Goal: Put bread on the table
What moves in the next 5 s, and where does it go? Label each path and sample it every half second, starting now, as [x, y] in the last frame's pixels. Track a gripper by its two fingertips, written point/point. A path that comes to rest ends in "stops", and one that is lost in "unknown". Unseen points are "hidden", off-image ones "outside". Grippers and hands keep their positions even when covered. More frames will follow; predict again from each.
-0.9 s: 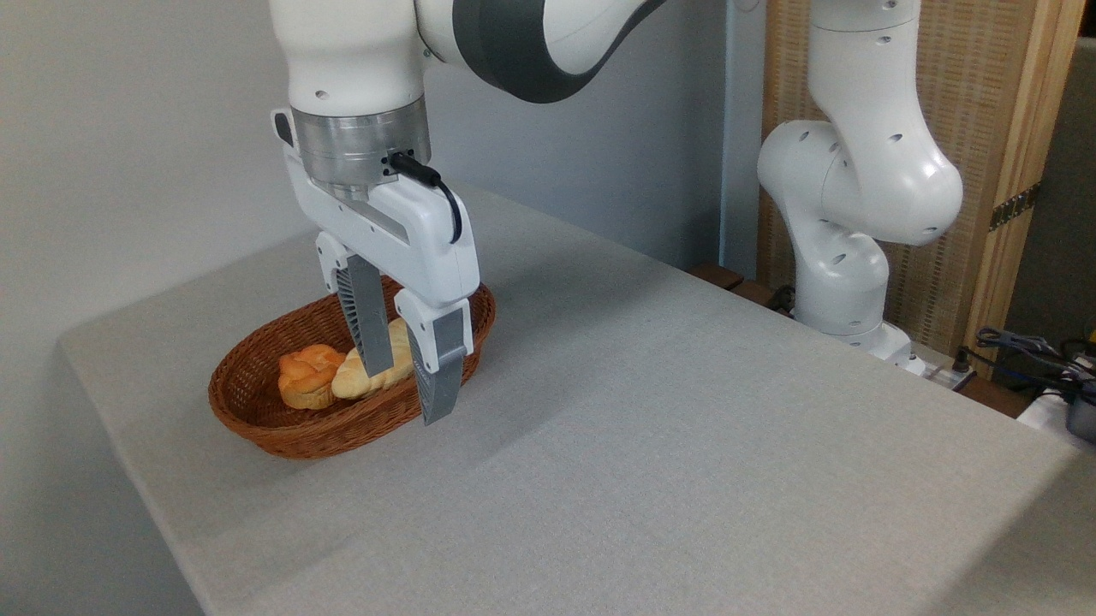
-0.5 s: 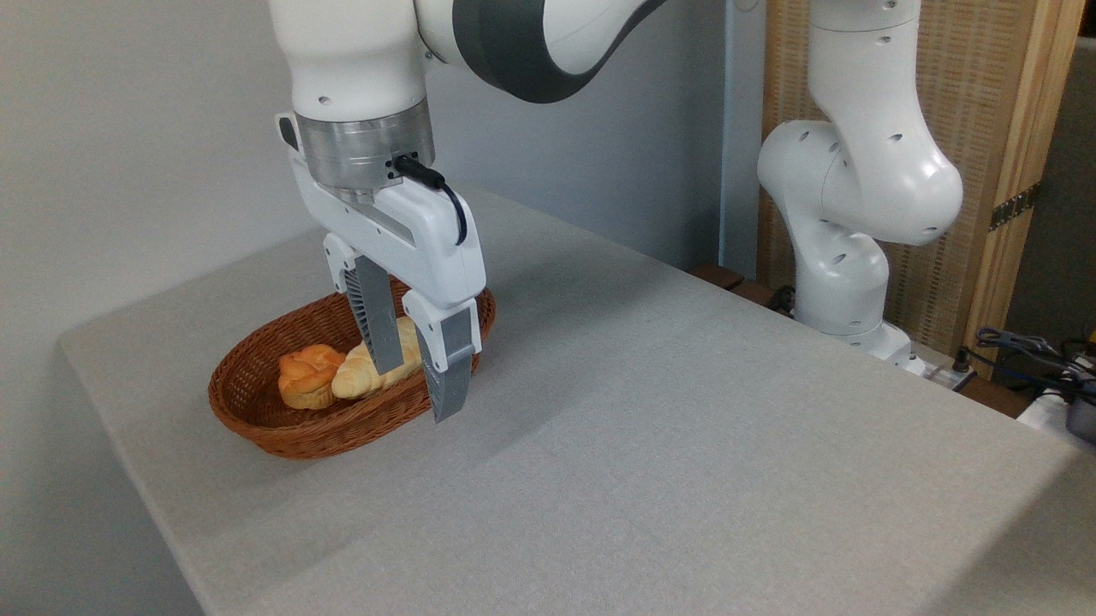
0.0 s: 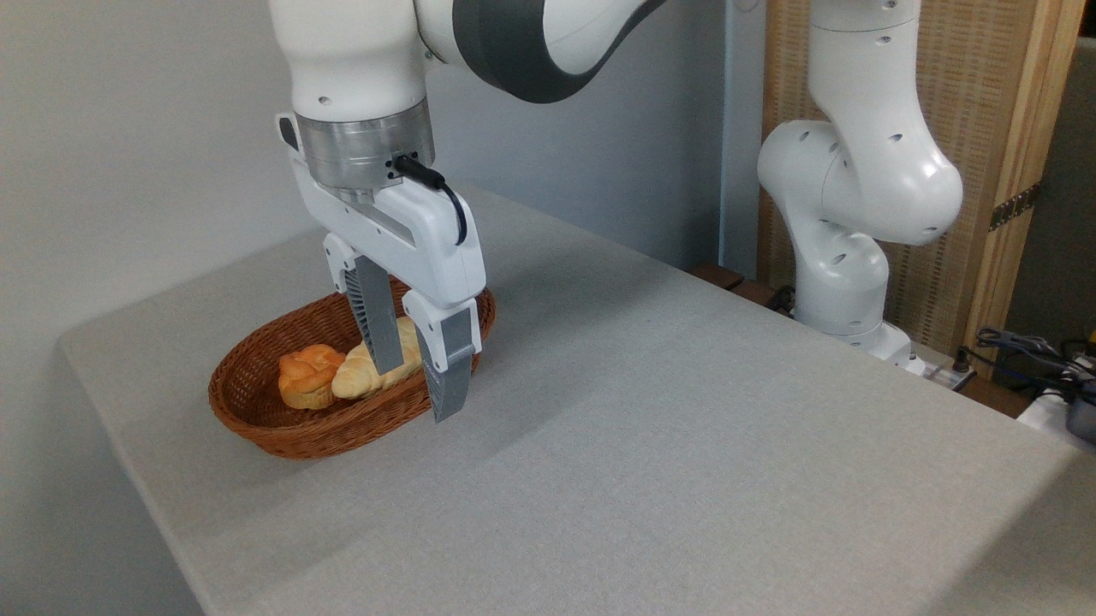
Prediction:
long pale bread roll: [392, 356] [392, 356] [392, 356] [392, 356] [392, 356] [394, 358] [394, 356] [384, 347] [370, 330] [397, 325] [447, 392]
robot gripper: [389, 368]/[449, 416] [372, 351]/[431, 397] [362, 331]/[412, 371] [363, 329]/[405, 363] [372, 337]/[406, 366] [375, 356]/[402, 382] [378, 359]/[402, 380] [367, 347]/[388, 366] [351, 325]/[372, 342] [376, 318]/[399, 338] [423, 385]/[452, 409]

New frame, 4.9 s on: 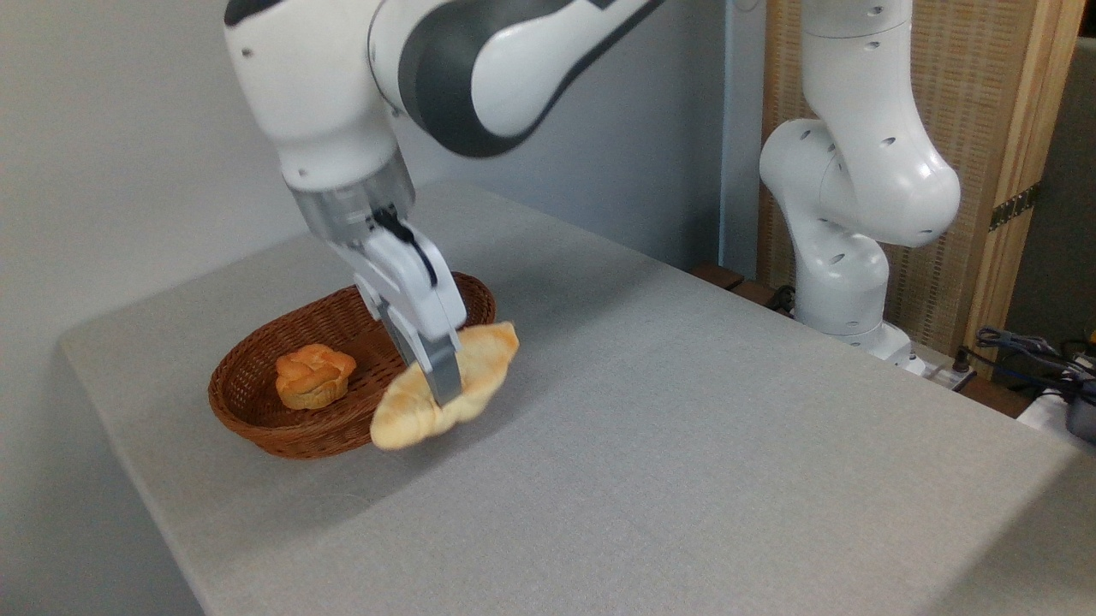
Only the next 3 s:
long pale bread roll: [445, 387] [454, 415] [458, 438] [445, 436] stops
robot gripper: [421, 380]/[449, 402] [430, 405]/[465, 435] [428, 414]/[470, 453] [385, 364]/[433, 410] [361, 334]/[417, 382] [371, 350]/[434, 399] [373, 352]/[437, 402]

